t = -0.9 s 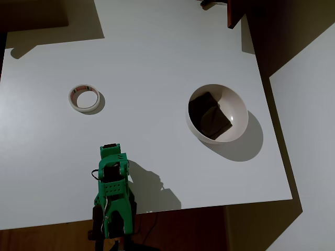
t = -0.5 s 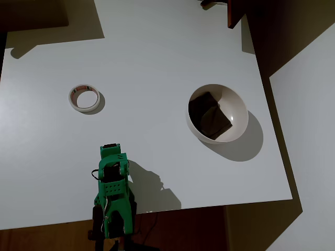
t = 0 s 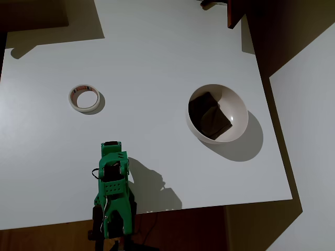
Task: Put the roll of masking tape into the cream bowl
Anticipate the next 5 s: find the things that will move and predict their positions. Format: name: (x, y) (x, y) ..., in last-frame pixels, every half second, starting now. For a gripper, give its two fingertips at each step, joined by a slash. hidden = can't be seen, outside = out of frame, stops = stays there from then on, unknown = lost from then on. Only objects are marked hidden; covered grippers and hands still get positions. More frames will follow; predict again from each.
roll of masking tape: (84, 98) (84, 98) (84, 98) (84, 98) (84, 98) (84, 98) (85, 98) (86, 98) (86, 91) (109, 79) (169, 84)
gripper: (112, 145)/(112, 145) (105, 127)/(105, 127) (92, 115)/(91, 103) (93, 114)/(93, 102) (94, 114)/(94, 103) (94, 113)/(94, 102) (92, 117)/(91, 107) (91, 115)/(91, 114) (85, 108)/(85, 106) (103, 92)/(104, 90) (167, 99)/(168, 97)

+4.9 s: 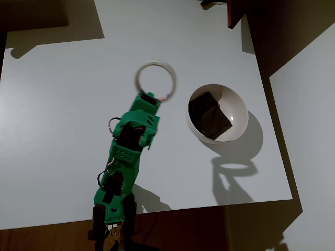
roll of masking tape: (156, 81) (221, 95) (227, 111) (220, 121) stops
gripper: (151, 97)/(152, 95) (210, 106)/(212, 104) (217, 119)/(219, 118) (217, 120)/(220, 118) (197, 99)/(197, 99) (153, 85)/(153, 85) (108, 97)/(108, 97) (105, 114)/(105, 114) (109, 132)/(109, 132) (112, 146)/(112, 146) (112, 149)/(112, 149)

